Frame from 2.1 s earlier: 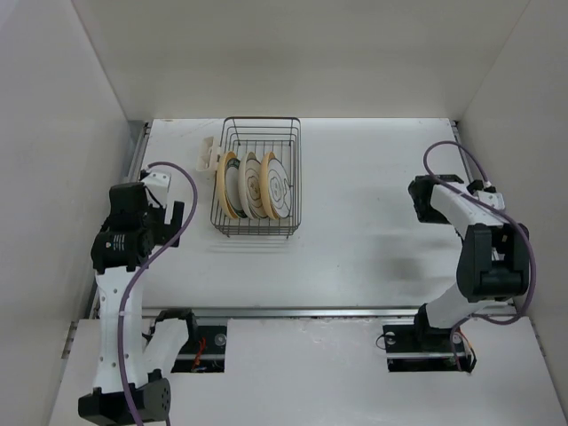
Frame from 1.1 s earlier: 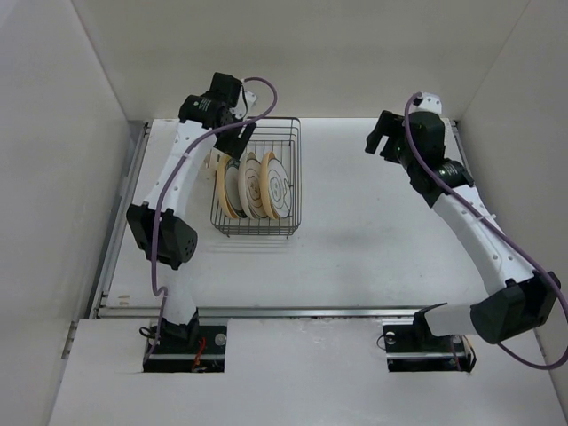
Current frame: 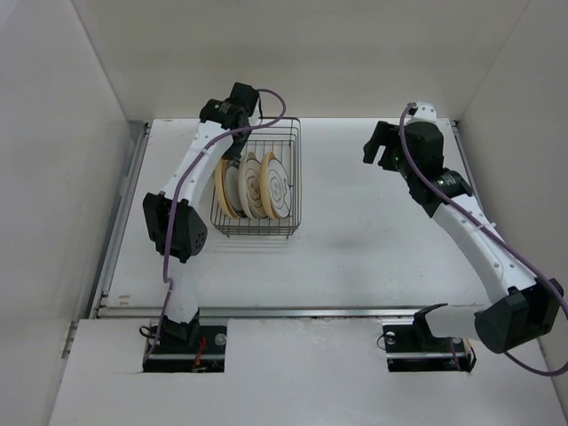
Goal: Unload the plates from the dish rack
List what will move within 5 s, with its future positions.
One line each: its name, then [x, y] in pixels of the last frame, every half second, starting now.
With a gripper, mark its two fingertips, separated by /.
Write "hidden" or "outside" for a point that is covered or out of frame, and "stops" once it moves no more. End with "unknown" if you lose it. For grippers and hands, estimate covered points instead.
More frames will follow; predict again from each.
yellow plate: [226, 185] [227, 185] [228, 185] [228, 185] [228, 185] [227, 185] [226, 185] [225, 179] [225, 168] [224, 157] [224, 141]
robot's left gripper: [222, 155]/[224, 157] [222, 161]/[225, 163] [219, 161]/[230, 167] [219, 163]/[229, 168] [216, 158]/[228, 165] [218, 160]/[224, 163] [218, 159]/[222, 162] [217, 150]/[220, 152] [212, 132]/[214, 134] [209, 121]/[212, 123] [207, 104]/[209, 106]
robot's right gripper: [367, 145]/[394, 150] [369, 146]/[397, 150] [368, 147]/[396, 152] [366, 149]/[394, 153] [365, 149]/[393, 153] [365, 149]/[393, 153] [366, 151]/[395, 154] [366, 151]/[395, 154] [360, 153]/[388, 155] [340, 158]/[367, 157] [318, 151]/[341, 150]

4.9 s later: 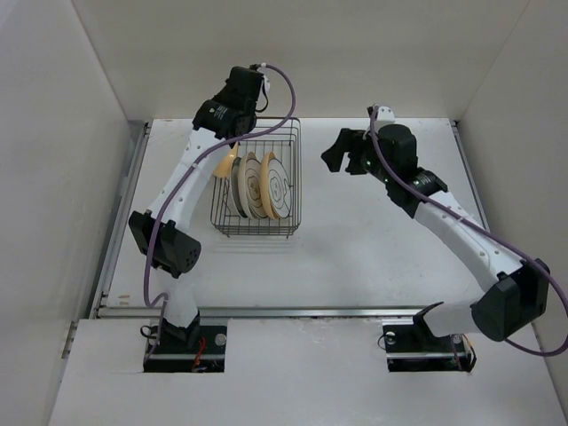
yellow plate: [224, 146] [224, 124] [243, 128] [276, 158] [288, 158] [352, 137] [367, 163] [368, 185] stops
green-rimmed plate: [240, 187] [236, 187] [236, 187] [236, 187] [236, 187] [236, 187] [236, 187] [235, 188] [233, 177] [236, 148] [253, 122]
robot's left gripper: [207, 110]/[210, 112] [200, 89]/[202, 91] [214, 100]/[217, 101] [249, 135]/[251, 135] [247, 136]/[252, 138] [216, 124]/[249, 134] [209, 159]/[228, 165] [216, 176]/[226, 179] [223, 172]/[226, 173] [215, 136]/[217, 137] [221, 106]/[225, 106]
robot's right gripper: [323, 154]/[347, 153] [312, 150]/[336, 150] [309, 146]/[331, 146] [296, 158]/[316, 160] [305, 160]/[305, 160] [370, 140]/[370, 141] [390, 195]/[390, 195] [383, 198]/[393, 211] [386, 195]/[398, 209] [383, 165]/[404, 183] [321, 146]/[339, 143]

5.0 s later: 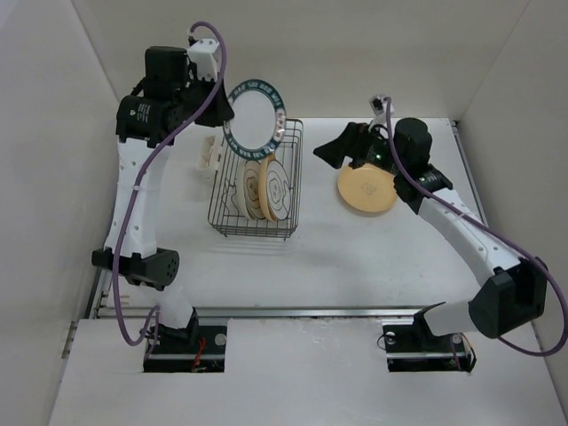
green-rimmed plate: [255, 120] [285, 160] [310, 158] [354, 189] [338, 238] [326, 243] stops
cream plate: [247, 186] [247, 186] [247, 186] [247, 186] [246, 186] [243, 184] [239, 175] [245, 145] [260, 125] [294, 137] [327, 149]
white patterned plate: [278, 190] [278, 190] [278, 190] [278, 190] [277, 190] [276, 192] [270, 201] stops
robot's left gripper: [232, 113]/[234, 113] [265, 148]/[267, 148] [236, 141]/[267, 150] [217, 155]/[249, 168] [222, 163]/[245, 175] [234, 165]/[237, 166] [230, 148]/[234, 150] [228, 113]/[231, 115] [240, 99]/[244, 101] [276, 136]/[279, 137] [240, 130]/[274, 141]
robot's right gripper: [315, 149]/[333, 146] [307, 162]/[308, 162] [334, 166]/[334, 166] [374, 216]/[374, 216] [350, 243]/[350, 243] [347, 243]/[362, 251] [345, 226]/[362, 232] [344, 204]/[361, 208] [326, 159]/[340, 162] [322, 162]/[327, 163] [348, 163]/[350, 164]

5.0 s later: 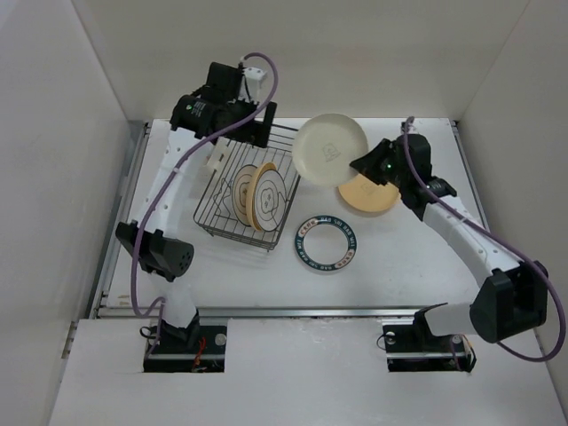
cream plate: [330, 150] [373, 160] [368, 181] [367, 185] stops
white patterned plate: [248, 194] [248, 195] [248, 195] [249, 196] [242, 198] [240, 199] [240, 199] [239, 197] [234, 158] [240, 121] [261, 143]
robot's left gripper: [232, 130]/[266, 140] [190, 192]/[213, 198] [201, 201]/[214, 205] [207, 209]/[210, 209] [198, 215]/[204, 214] [182, 185]/[207, 184] [213, 178]/[233, 182] [229, 184]/[231, 184] [219, 147]/[221, 147] [213, 111]/[215, 112] [264, 151]/[266, 151]
robot's right gripper: [354, 162]/[355, 163] [387, 185]/[388, 186] [381, 190]/[395, 201] [385, 193]/[401, 204] [382, 187]/[397, 197] [378, 178]/[397, 189] [375, 178]/[394, 189] [382, 183]/[401, 194] [385, 185]/[405, 195] [329, 178]/[346, 177] [305, 171]/[315, 168]

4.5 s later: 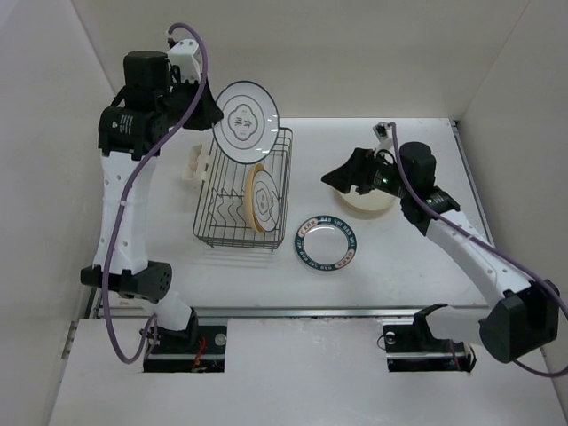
white patterned plate: [246, 122] [262, 145] [278, 167] [281, 171] [285, 176] [308, 189] [332, 227] [331, 241] [327, 241] stops
robot's left gripper: [221, 113]/[224, 113] [264, 151]/[266, 151] [260, 154]/[262, 154] [262, 155]/[263, 155] [264, 160]/[266, 161] [244, 157]/[271, 165] [237, 163]/[250, 171] [234, 165]/[246, 173] [239, 174]/[242, 177] [234, 151]/[255, 165] [245, 161]/[259, 173]
robot's right gripper: [323, 177]/[338, 175] [303, 171]/[313, 169] [302, 169]/[313, 169] [308, 173]/[321, 173] [310, 180]/[310, 180] [333, 196]/[333, 196] [356, 231]/[356, 231] [349, 243]/[362, 246] [342, 242]/[356, 244] stops

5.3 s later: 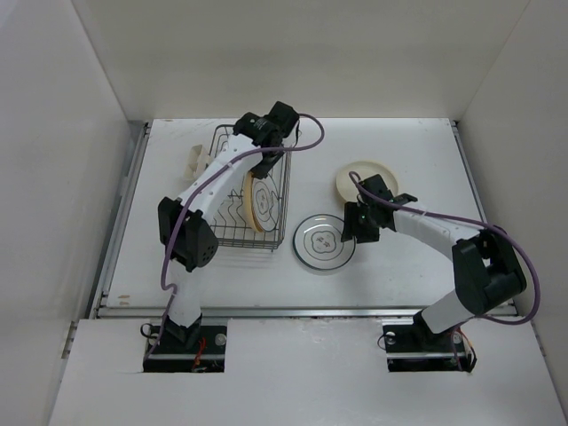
yellow plate: [254, 198] [252, 183] [253, 157] [259, 118] [286, 139] [307, 169] [336, 151] [367, 176] [370, 185] stops
white patterned plate: [264, 201] [263, 201] [262, 201] [262, 201] [262, 201] [262, 201] [262, 201] [262, 201] [262, 201] [259, 192] [255, 180]
robot's left gripper: [248, 169]/[253, 174] [242, 157]/[244, 159] [249, 125]/[250, 128] [250, 93]/[252, 95] [261, 115]/[264, 116] [273, 139]/[275, 140] [265, 132]/[295, 147] [234, 158]/[263, 177] [238, 180]/[254, 192] [250, 182]/[252, 184] [248, 168]/[250, 169]
robot's right gripper: [342, 240]/[356, 241] [343, 237]/[357, 239] [343, 227]/[357, 229] [331, 189]/[350, 190] [323, 154]/[339, 160] [319, 165]/[319, 165] [353, 159]/[353, 159] [403, 190]/[403, 190] [395, 203]/[403, 209] [389, 201]/[398, 207] [391, 192]/[400, 198]

